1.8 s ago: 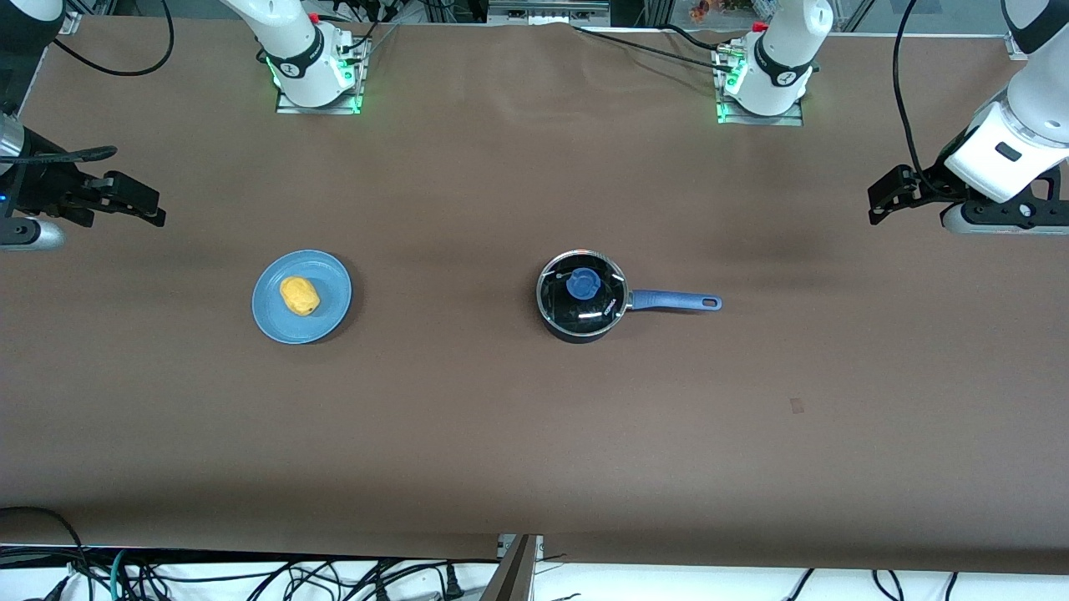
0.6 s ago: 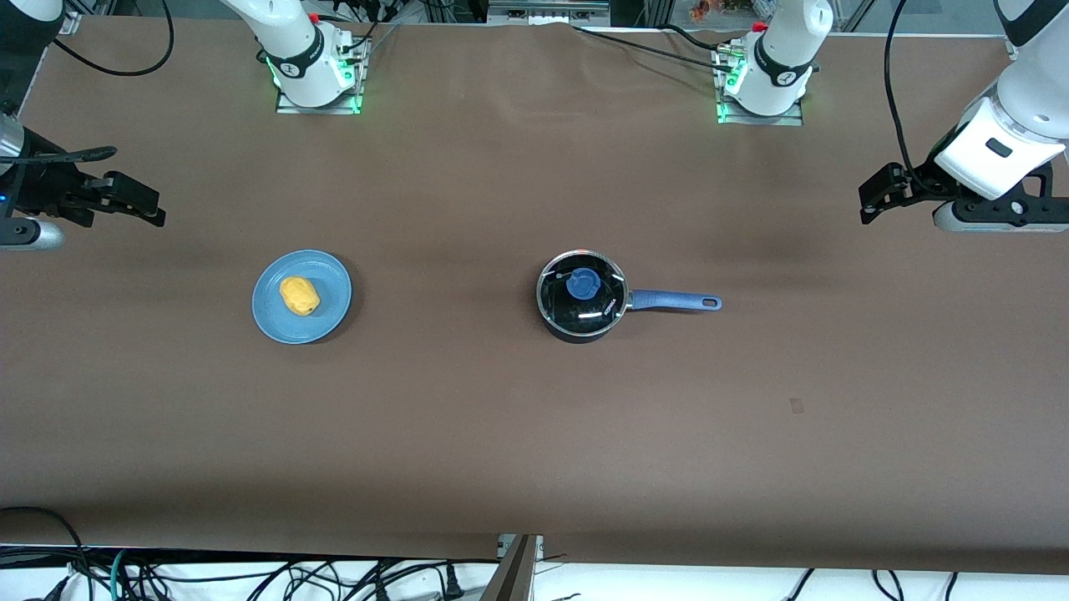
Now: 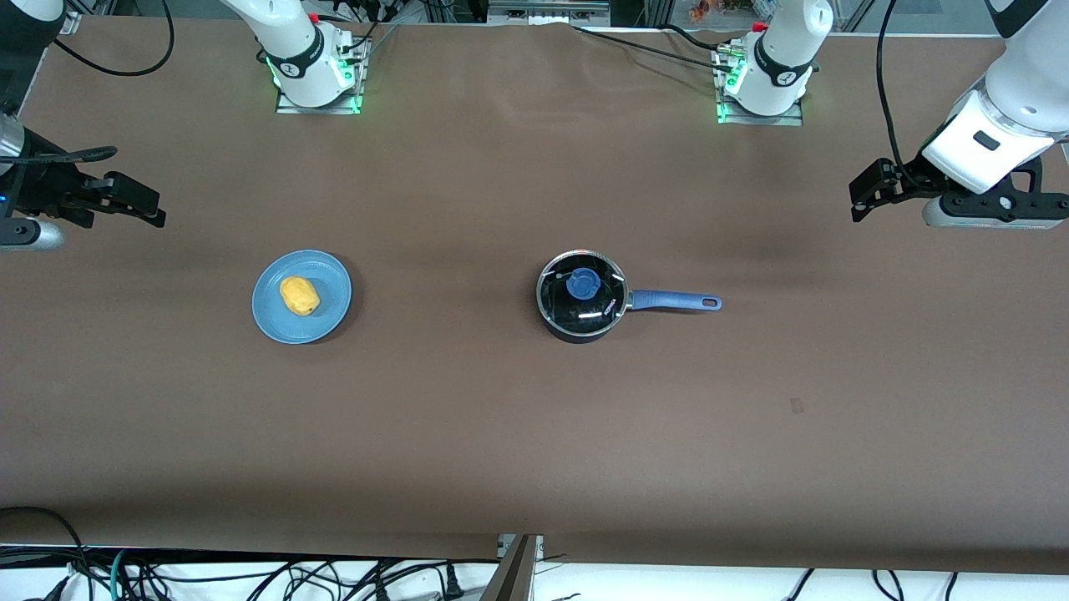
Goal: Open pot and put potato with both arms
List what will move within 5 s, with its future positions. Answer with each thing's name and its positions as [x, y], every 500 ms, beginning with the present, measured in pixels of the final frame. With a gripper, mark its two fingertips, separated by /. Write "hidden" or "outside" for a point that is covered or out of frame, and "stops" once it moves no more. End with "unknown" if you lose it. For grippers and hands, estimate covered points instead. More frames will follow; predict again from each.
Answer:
robot's left gripper: [856, 216]/[923, 218] [858, 216]/[925, 218] [857, 217]/[924, 219] [854, 222]/[921, 225] [804, 260]/[863, 266] [751, 272]/[808, 275] [603, 282]/[655, 282] [569, 284]/[617, 286] [557, 274]/[604, 278] [563, 278]/[604, 280] [566, 278]/[598, 280]
robot's right gripper: [96, 222]/[161, 222] [106, 229]/[171, 229] [163, 266]/[222, 261] [211, 289]/[265, 278] [234, 290]/[282, 276] [251, 302]/[295, 282] [265, 312]/[306, 289] [273, 309]/[311, 285] [274, 308]/[313, 284] [277, 309]/[314, 286] [286, 307]/[310, 291]

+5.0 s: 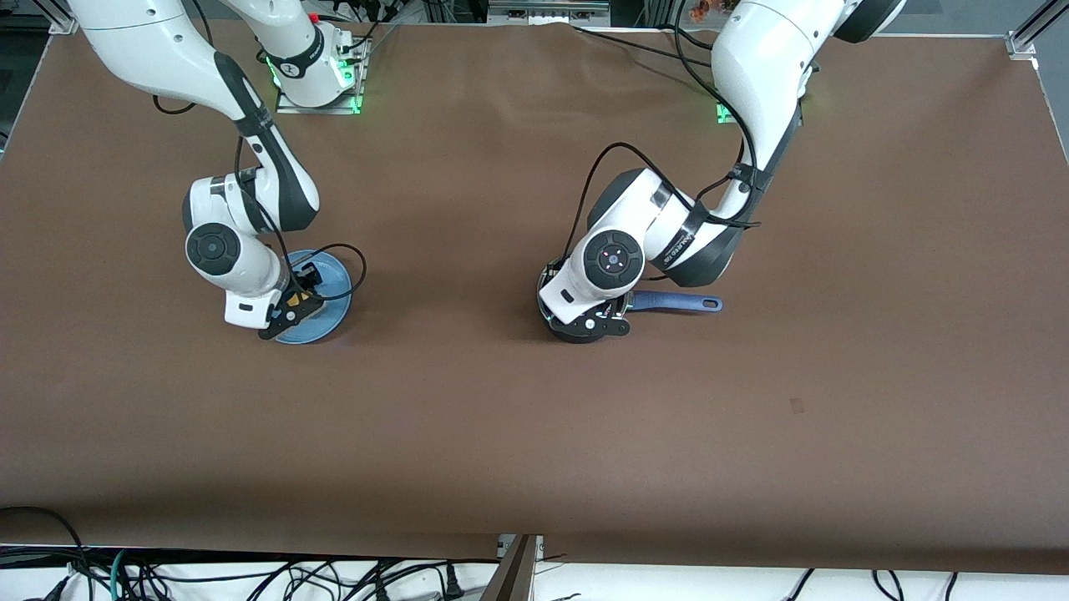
yellow potato: [299, 296] [304, 303] [308, 311] [375, 304] [484, 290] [543, 292] [567, 296] [577, 299] [582, 302] [586, 304] [590, 305]
glass lid with blue knob: [581, 290] [645, 294] [708, 298] [789, 295] [837, 293] [817, 291] [801, 289] [799, 295] [801, 298] stops
robot's left gripper: [566, 278]/[598, 280] [584, 280]/[617, 285] [652, 280]/[687, 288] [809, 270]/[844, 284] [834, 275]/[866, 290] [810, 270]/[838, 284] [792, 274]/[818, 288] [792, 279]/[817, 293] [798, 286]/[830, 304] [832, 290]/[877, 311] [835, 294]/[890, 310]
robot's right gripper: [286, 306]/[310, 291] [273, 315]/[299, 299] [266, 321]/[295, 305] [364, 302]/[396, 294] [470, 288]/[502, 289] [542, 283]/[573, 287] [561, 290]/[590, 295] [569, 293]/[597, 297] [563, 293]/[605, 299] [525, 291]/[573, 296] [407, 299]/[463, 295]

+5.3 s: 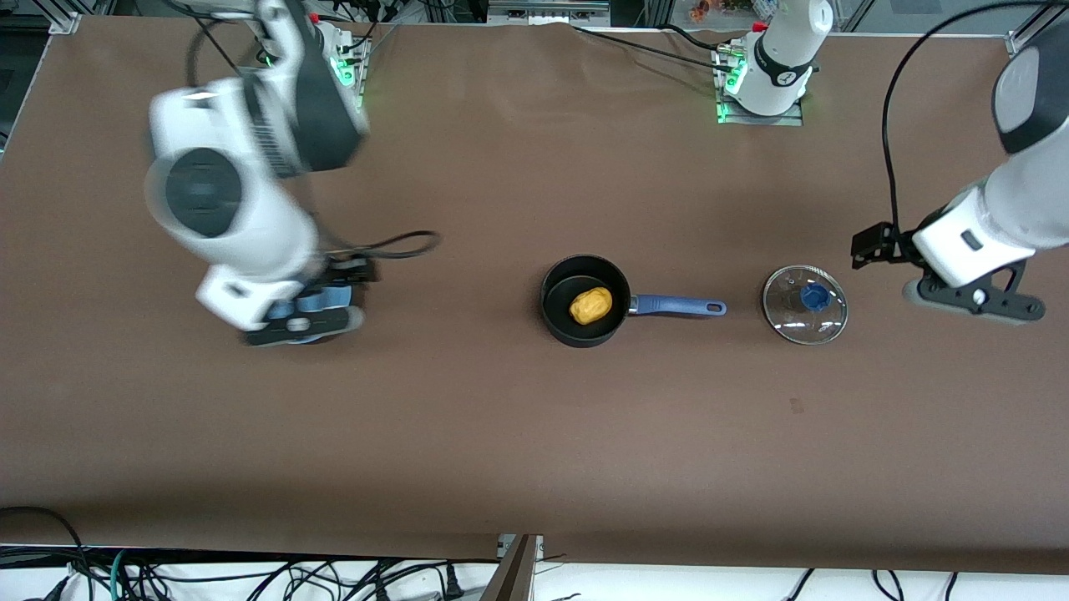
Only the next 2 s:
robot's left gripper: [857, 261]/[921, 275] [882, 237]/[953, 246] [873, 230]/[943, 236] [872, 227]/[942, 230] [898, 224]/[971, 224]
robot's right gripper: [298, 295]/[359, 285] [146, 253]/[213, 248] [53, 203]/[127, 205] [86, 210]/[157, 209] [88, 210]/[158, 209]

